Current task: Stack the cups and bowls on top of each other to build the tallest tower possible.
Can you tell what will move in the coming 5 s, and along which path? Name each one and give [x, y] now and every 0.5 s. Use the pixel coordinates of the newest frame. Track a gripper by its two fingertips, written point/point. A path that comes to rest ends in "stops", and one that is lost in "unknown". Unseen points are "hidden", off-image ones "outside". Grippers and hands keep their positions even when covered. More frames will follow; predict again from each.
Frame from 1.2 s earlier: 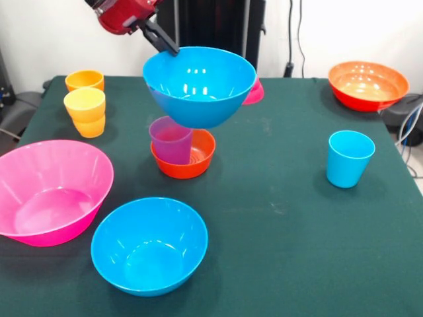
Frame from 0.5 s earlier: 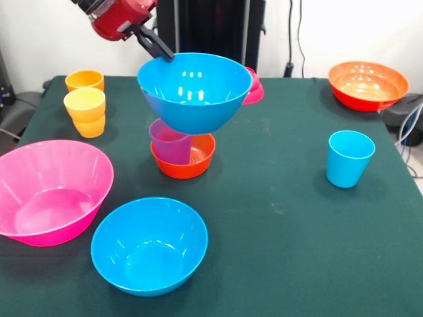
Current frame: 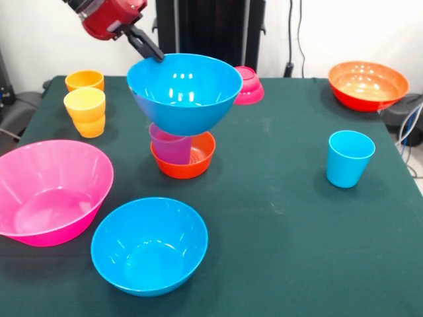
blue bowl: [184, 93] [168, 93] [166, 100] [178, 110] [195, 111] [196, 108] [169, 89] [164, 80] [165, 83] stops
translucent purple cup: [171, 142] [171, 142] [172, 142] [175, 143] [183, 142] [184, 141] [181, 138] stops
gripper: [161, 61]/[161, 61] [146, 60]/[146, 60] [139, 67]/[139, 67] [159, 86]/[159, 86] [174, 90]/[174, 90] [178, 97]/[173, 99] [148, 116]/[130, 115] [107, 79]/[87, 66] [74, 66]/[60, 49] [57, 66]/[45, 48] [69, 111]/[58, 98]

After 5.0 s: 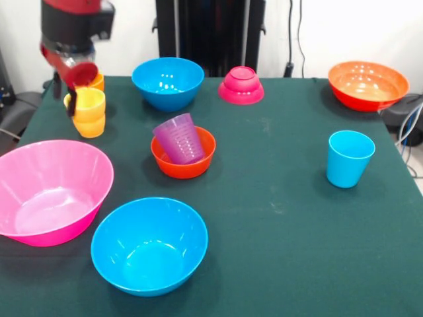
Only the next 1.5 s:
gripper: [69, 111]/[58, 98] [129, 164]/[120, 156] [130, 167]/[123, 160] [125, 166]/[117, 161]

